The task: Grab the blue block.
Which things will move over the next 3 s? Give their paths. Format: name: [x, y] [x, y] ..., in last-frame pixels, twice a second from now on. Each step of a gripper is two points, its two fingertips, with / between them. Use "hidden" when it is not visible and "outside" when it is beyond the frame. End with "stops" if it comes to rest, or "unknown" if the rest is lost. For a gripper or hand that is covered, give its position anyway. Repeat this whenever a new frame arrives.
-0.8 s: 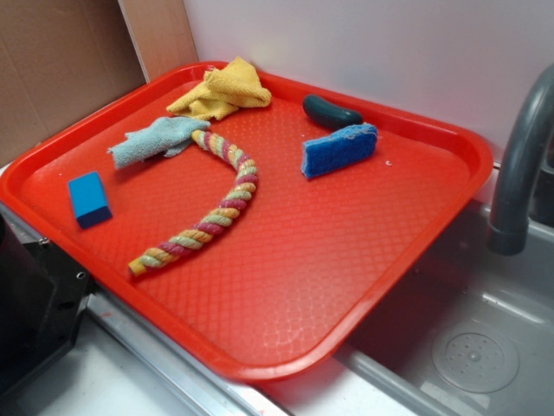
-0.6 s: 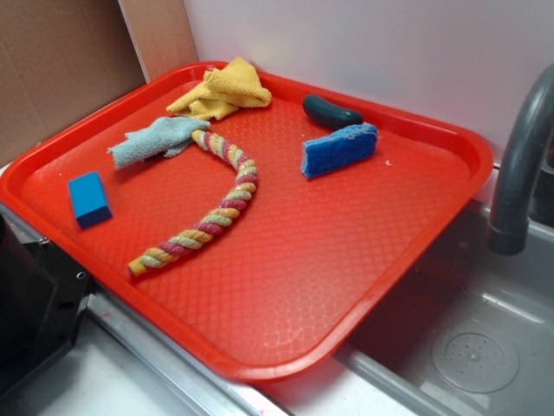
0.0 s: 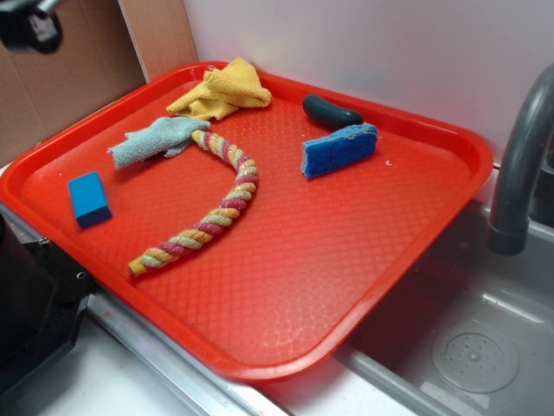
blue rectangular block: [89, 199] [89, 199] [91, 199] [95, 198] [100, 197] [69, 169] [21, 75]
robot's right gripper: outside/[45, 50] [16, 121]/[90, 105] [26, 156]/[95, 142] [60, 194]/[124, 185] [83, 195]/[138, 188] [77, 165]/[120, 167] [41, 55]/[76, 61]

